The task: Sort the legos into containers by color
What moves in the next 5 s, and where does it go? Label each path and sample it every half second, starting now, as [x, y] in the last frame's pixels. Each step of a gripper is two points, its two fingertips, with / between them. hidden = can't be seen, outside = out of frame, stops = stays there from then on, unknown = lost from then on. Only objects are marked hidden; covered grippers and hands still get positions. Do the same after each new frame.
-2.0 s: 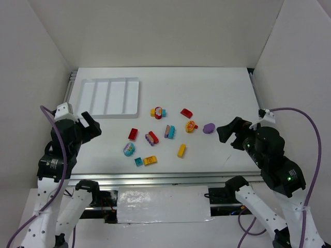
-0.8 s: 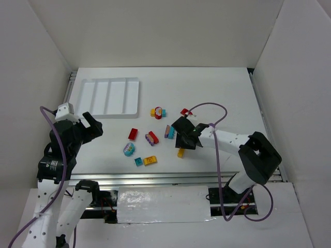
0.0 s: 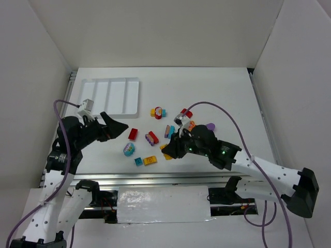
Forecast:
narrow yellow brick: [166, 152] [163, 157] [165, 155] [163, 150] [148, 128] [130, 98] [132, 94] [132, 99] [132, 104] stops
robot's left gripper: [116, 128]/[128, 125] [154, 147]/[163, 148] [162, 148]/[168, 148] [161, 145]/[167, 145] [144, 124]/[151, 122] [122, 91]/[129, 89] [128, 90]/[134, 88] [121, 94]/[136, 89] [143, 126]/[161, 127] [147, 149]/[164, 155] [145, 153]/[161, 160]
robot's right gripper: [162, 149]/[166, 146] [158, 155]/[161, 151] [161, 153]/[164, 149] [158, 152]/[165, 143] [160, 151]/[174, 139] [169, 152]/[183, 143] [170, 157]/[183, 148] [170, 159]/[183, 150] [174, 159]/[187, 151] [176, 159]/[189, 152] [176, 161]/[188, 153]

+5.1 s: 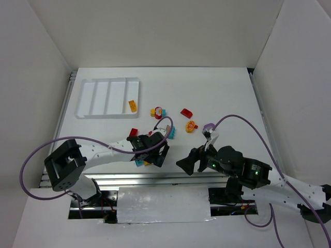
wide yellow brick: [150, 161] hidden hidden hidden hidden hidden [132, 90] stops
robot's left gripper: [144, 155]/[160, 162] [142, 157]/[156, 164] [149, 156]/[156, 159] [129, 101]/[137, 99] [129, 82]/[135, 80] [125, 84]/[138, 80] [117, 89]/[134, 84] [121, 134]/[139, 134] [123, 136]/[140, 137] [126, 137]/[143, 138] [143, 129]/[158, 126]
robot's right gripper: [176, 161]/[188, 154] [176, 162]/[188, 154] [175, 163]/[188, 155] [174, 161]/[187, 154] [173, 162]/[186, 154] [172, 162]/[186, 153] [180, 135]/[198, 137] [185, 125]/[201, 130] [185, 127]/[197, 129] [186, 127]/[194, 128] [167, 137]/[175, 133]

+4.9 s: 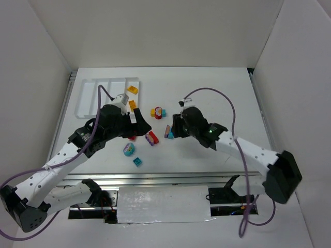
rounded yellow brick with orange print: hidden [169, 139] [160, 127] [134, 100] [132, 96] stops
robot's left gripper: [135, 129]/[151, 127] [160, 134]/[172, 132] [169, 137]/[175, 136] [128, 96]/[135, 94] [122, 90]/[131, 88] [120, 96]/[136, 92] [150, 104]/[166, 106] [152, 114]/[168, 116] [166, 128]/[180, 132] [165, 129]/[177, 132] [169, 129]/[177, 130]
robot's right gripper: [172, 129]/[181, 128] [165, 145]/[171, 139] [163, 144]/[173, 135] [166, 144]/[180, 138] [169, 150]/[182, 144] [169, 151]/[182, 145] [176, 146]/[191, 144] [180, 146]/[196, 147] [183, 146]/[199, 147] stops

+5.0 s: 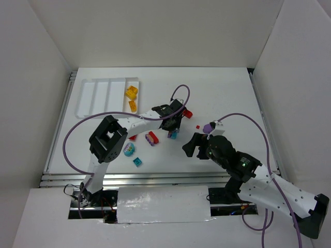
narrow purple brick: [170, 132] [169, 132] hidden [188, 141] [187, 141] [183, 143] [177, 150] [174, 160] [174, 163] [161, 139] [120, 103]
long teal brick: [175, 133] [174, 133] [182, 136] [188, 141] [190, 144] hidden [179, 156] [178, 163] [179, 165] [178, 157] [181, 147]
robot's left gripper: [169, 129]/[177, 130] [168, 132]/[177, 134] [171, 135]/[180, 139] [186, 143]/[192, 151] [186, 141]/[192, 150] [181, 137]/[191, 152] [173, 132]/[183, 150] [173, 149]/[178, 168] [176, 160]/[177, 168] [162, 134]/[165, 140] [110, 97]/[117, 94]
robot's right gripper: [183, 146]/[199, 147] [183, 145]/[199, 147] [187, 142]/[201, 145] [192, 136]/[202, 141] [187, 142]/[193, 144] [184, 142]/[188, 143] [182, 145]/[185, 142] [179, 161]/[180, 155] [179, 163]/[179, 157] [180, 155]/[181, 149] [182, 142]/[185, 139]

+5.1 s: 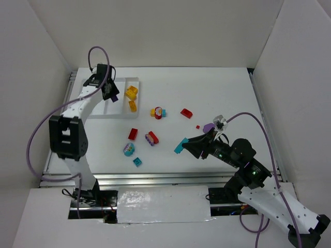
narrow purple brick: [113, 97] [114, 83] [119, 85] stops
long teal brick: [181, 146] [180, 148] [177, 146] [174, 148] [172, 154] [174, 154] [172, 151] [170, 148] [164, 143] [135, 120] [107, 98]
robot's left gripper: [109, 96]/[115, 93] [108, 84]/[117, 79] [109, 91]/[122, 83] [158, 125]/[163, 140] [170, 145]/[171, 156] [171, 142]/[173, 155] [169, 139]/[172, 155] [169, 140]/[171, 156] [173, 145]/[174, 152] [136, 96]/[142, 96] [93, 87]/[99, 83]
robot's right gripper: [182, 143]/[185, 139] [180, 144]/[184, 141] [179, 141]/[183, 138] [175, 145]/[176, 140] [173, 151]/[172, 145] [174, 149]/[174, 143] [176, 148]/[177, 141] [172, 144]/[173, 139] [170, 142]/[170, 136] [181, 123]/[191, 117] [183, 131]/[194, 126]

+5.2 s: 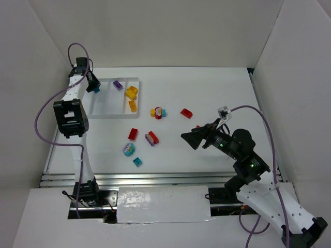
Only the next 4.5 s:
long teal brick: [95, 88] [100, 91] stops
oval teal printed brick: [129, 149] [129, 149] [129, 149] [129, 149] [129, 149] [125, 150] [114, 130] [104, 103] [101, 96] [101, 98]
robot's left gripper: [93, 90]/[98, 86] [92, 91]/[104, 82] [116, 101]/[134, 94] [120, 147]/[138, 144] [121, 150]/[139, 148] [120, 150]/[131, 148] [111, 137]/[122, 132] [94, 97]/[101, 90] [94, 103]/[104, 94] [101, 103]/[116, 94]
robot's right gripper: [181, 133]/[191, 129] [177, 135]/[187, 131] [174, 138]/[187, 137] [178, 140]/[190, 138] [177, 142]/[190, 140] [177, 143]/[190, 140] [178, 144]/[190, 140] [178, 145]/[190, 142] stops

